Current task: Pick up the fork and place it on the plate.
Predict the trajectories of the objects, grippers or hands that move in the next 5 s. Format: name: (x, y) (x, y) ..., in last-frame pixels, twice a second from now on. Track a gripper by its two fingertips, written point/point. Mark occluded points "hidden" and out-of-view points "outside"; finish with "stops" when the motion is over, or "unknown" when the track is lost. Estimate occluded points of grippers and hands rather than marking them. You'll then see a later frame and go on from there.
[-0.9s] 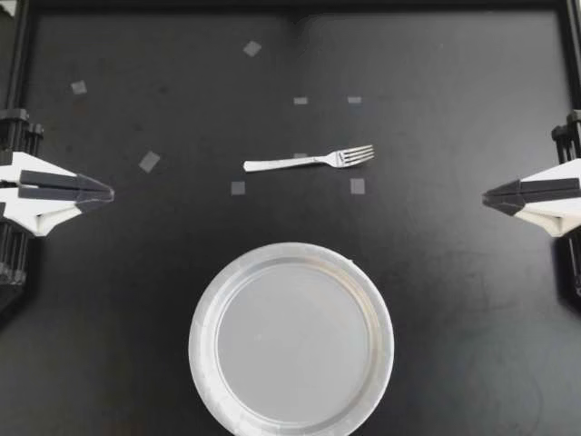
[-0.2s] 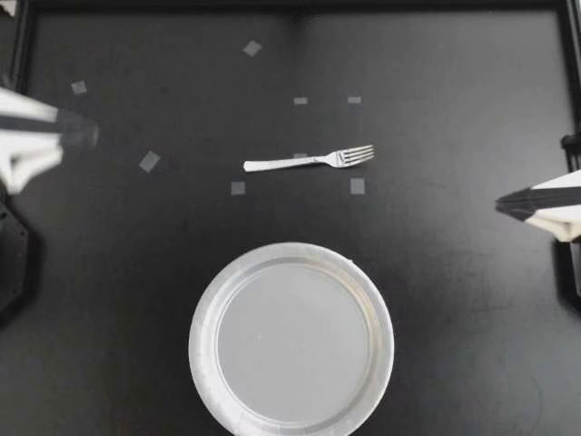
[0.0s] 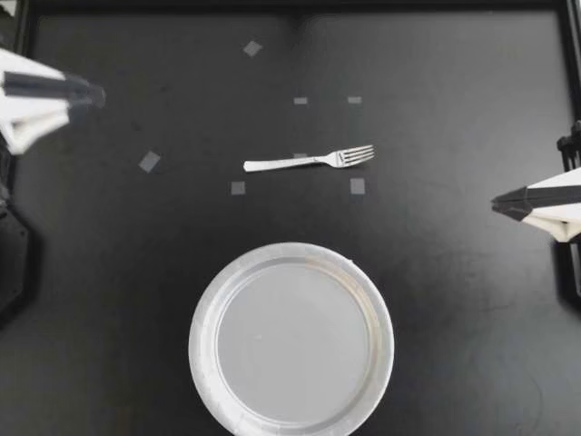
silver fork: (310, 160) (310, 160) (310, 160) (310, 160) (310, 160) (310, 160) (310, 162) (348, 118) (379, 106) (387, 135) (391, 153)
robot's left gripper: (85, 91)/(86, 96) (184, 42)/(196, 92) (277, 120)/(281, 155) (291, 136)/(294, 169) (302, 136)/(305, 169) (306, 141)/(308, 172) (307, 156)/(307, 159) (344, 128)/(344, 133) (355, 90)/(356, 97) (370, 153)/(371, 159) (373, 155)/(373, 162)
robot's right gripper: (508, 197)/(508, 197) (508, 199)/(508, 199) (504, 206)/(504, 206) (504, 207)/(504, 207) (504, 208)/(504, 208) (504, 209)/(504, 209) (504, 209)/(504, 209) (501, 200)/(499, 167) (458, 185)/(463, 110) (404, 209)/(400, 141) (364, 217)/(360, 151)

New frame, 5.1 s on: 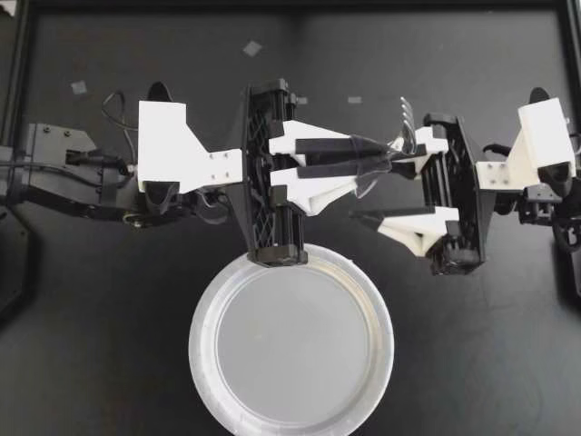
silver fork: (390, 153) (393, 155) (392, 154) (407, 171) (414, 290) (421, 289) (432, 312) (427, 315) (416, 325) stops
robot's left gripper: (373, 155)/(373, 162) (375, 160)/(376, 166) (352, 132)/(357, 213) (240, 141)/(245, 214) (238, 150)/(245, 217) (238, 150)/(245, 218) (237, 151)/(244, 219) (235, 153)/(242, 221) (234, 155)/(241, 222) (233, 154)/(240, 222) (193, 145)/(197, 219)
robot's right gripper: (363, 215)/(359, 153) (362, 199)/(360, 182) (368, 195)/(367, 182) (451, 238)/(450, 225) (486, 309)/(486, 298) (484, 308)/(485, 298) (498, 321)/(498, 311) (485, 331)/(486, 320) (470, 356)/(476, 308) (419, 322)/(419, 267) (447, 265)/(441, 201)

